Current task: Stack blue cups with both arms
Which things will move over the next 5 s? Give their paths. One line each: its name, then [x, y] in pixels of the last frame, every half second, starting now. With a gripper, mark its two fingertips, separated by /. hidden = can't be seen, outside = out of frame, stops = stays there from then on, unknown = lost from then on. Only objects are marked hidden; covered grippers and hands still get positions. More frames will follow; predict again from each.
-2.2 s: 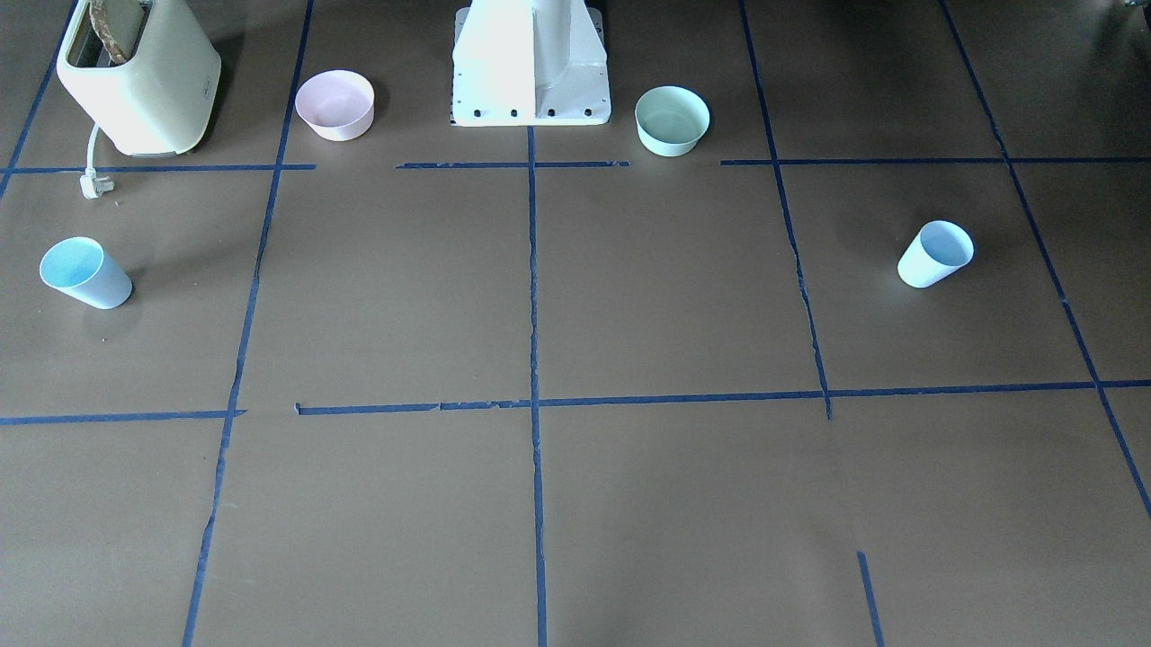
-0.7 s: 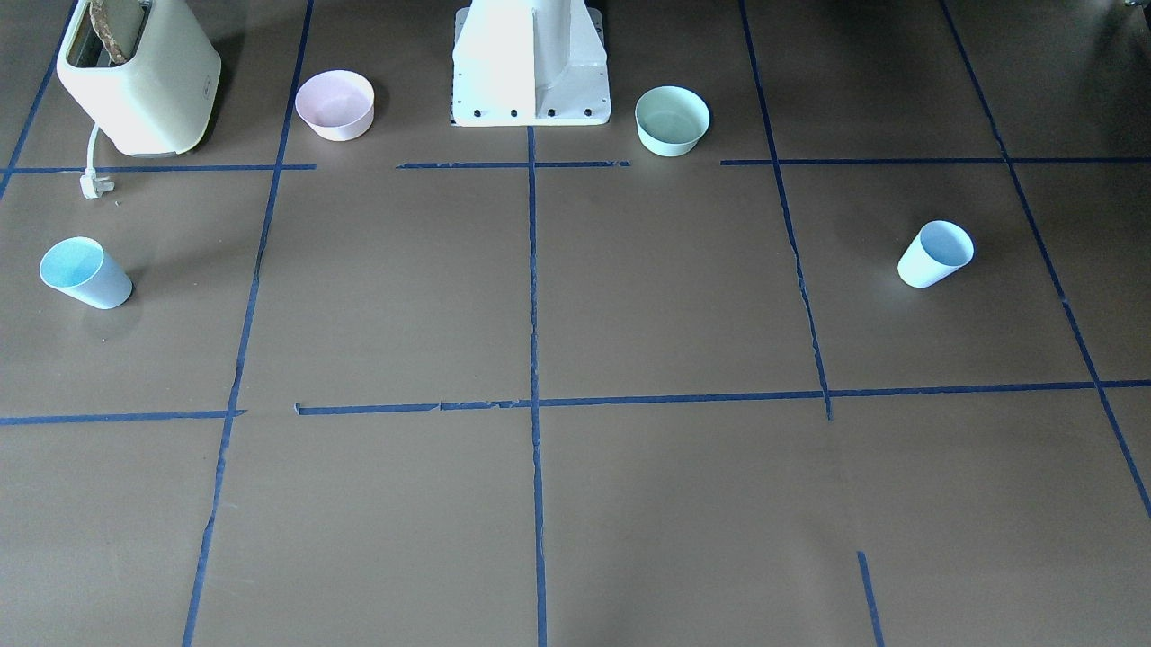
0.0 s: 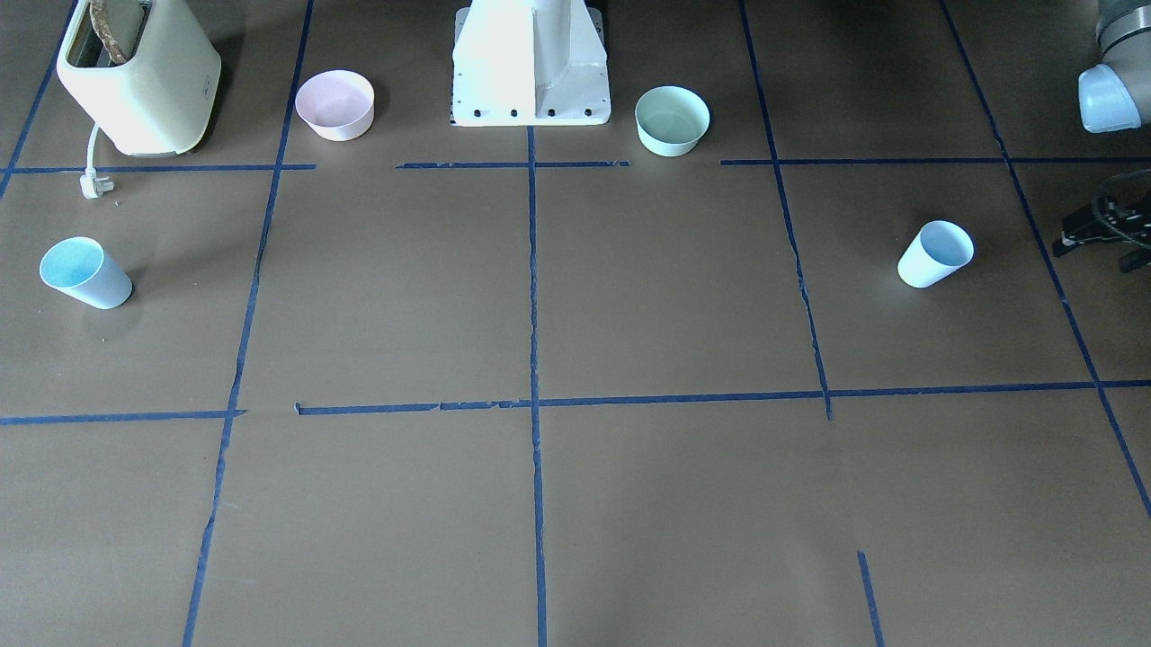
light blue cup: [935, 253] [935, 253] [935, 253] [935, 253] [885, 259] [809, 268] [699, 278] [588, 288] [530, 294] stops
robot's left gripper: [1128, 266]/[1065, 251] [1042, 248]/[987, 237] [1012, 243]/[959, 232] [993, 258]/[943, 248] [951, 263]/[939, 261] [829, 270]/[828, 270] [648, 266]/[646, 266] [569, 285]/[567, 285] [557, 290]/[555, 290] [554, 296]/[552, 296] [576, 292]/[534, 296]

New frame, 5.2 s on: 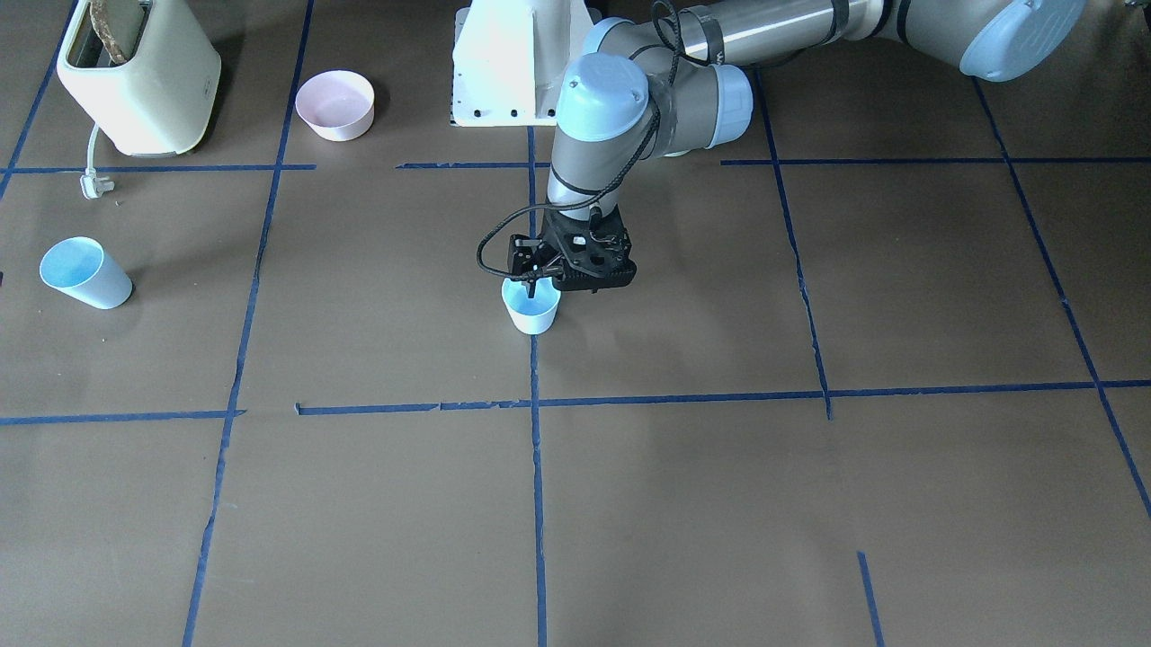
light blue cup: [84, 273] [84, 273] [84, 273] [84, 273] [92, 264] [212, 258] [357, 253] [466, 252] [495, 261] [525, 270] [530, 279]
robot's left gripper: [587, 289]/[535, 292] [606, 280]/[542, 283] [606, 278]/[541, 281] [608, 276]/[543, 278] [631, 272]/[564, 272] [655, 272]/[587, 272] [700, 271]/[635, 271] [722, 276]/[658, 277] stops
robot's right gripper: outside [57, 273]/outside [65, 260]/[3, 271] [74, 258]/[23, 267] [69, 265]/[64, 266] [134, 261]/[132, 262] [328, 256]/[326, 257] [464, 257]/[461, 257] [500, 264]/[498, 264] [504, 266]/[501, 266] [514, 271]/[503, 270]

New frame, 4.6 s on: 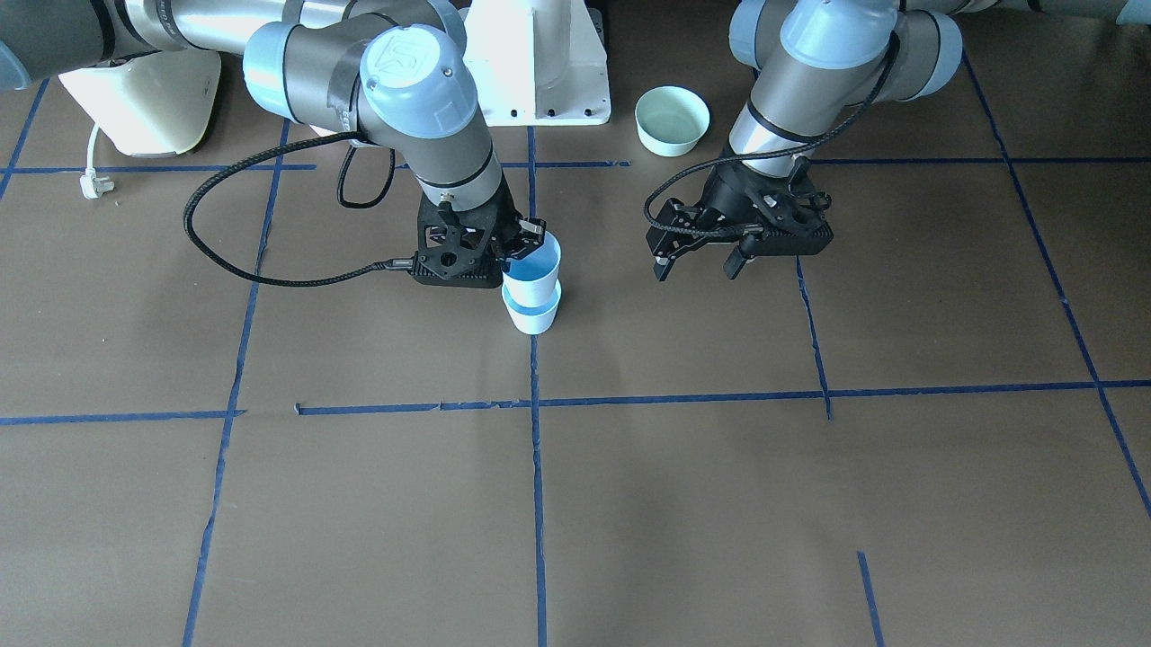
robot's left gripper: [725, 274]/[661, 275] [727, 275]/[662, 277] [838, 291]/[772, 288] [1056, 310]/[983, 297] outside outside outside outside outside outside outside
robot's right gripper: [505, 267]/[503, 267] [515, 273]/[502, 272] [462, 283]/[403, 281] [188, 306]/[108, 315] outside outside outside outside stops

